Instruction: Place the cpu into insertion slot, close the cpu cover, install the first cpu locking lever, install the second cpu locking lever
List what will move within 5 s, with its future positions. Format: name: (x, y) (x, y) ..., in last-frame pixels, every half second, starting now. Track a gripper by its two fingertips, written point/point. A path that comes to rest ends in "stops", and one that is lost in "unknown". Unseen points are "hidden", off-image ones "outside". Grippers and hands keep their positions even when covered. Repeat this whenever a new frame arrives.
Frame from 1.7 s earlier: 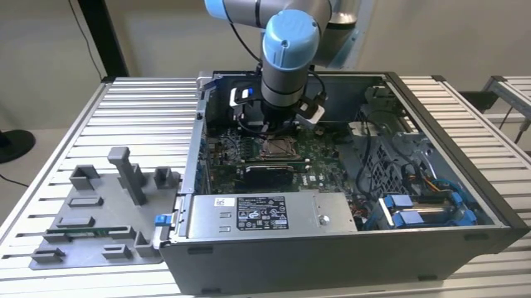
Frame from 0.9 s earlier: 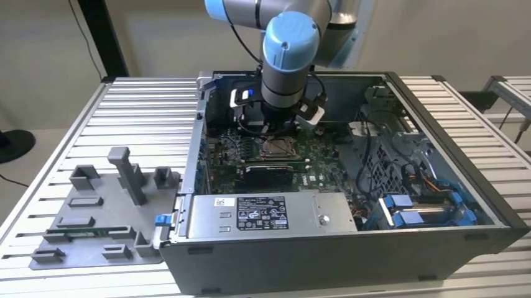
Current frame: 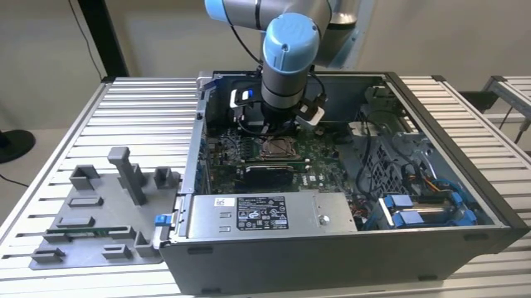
metal cpu locking lever: (277, 138) (276, 134) stops
gripper: (273, 135)/(273, 135) (273, 132)/(273, 132) (270, 129)/(270, 129) (263, 130)/(263, 130) (261, 132)/(261, 132) (261, 132)/(261, 132) (260, 132)/(260, 132) (261, 132)/(261, 132) (262, 132)/(262, 132) stops

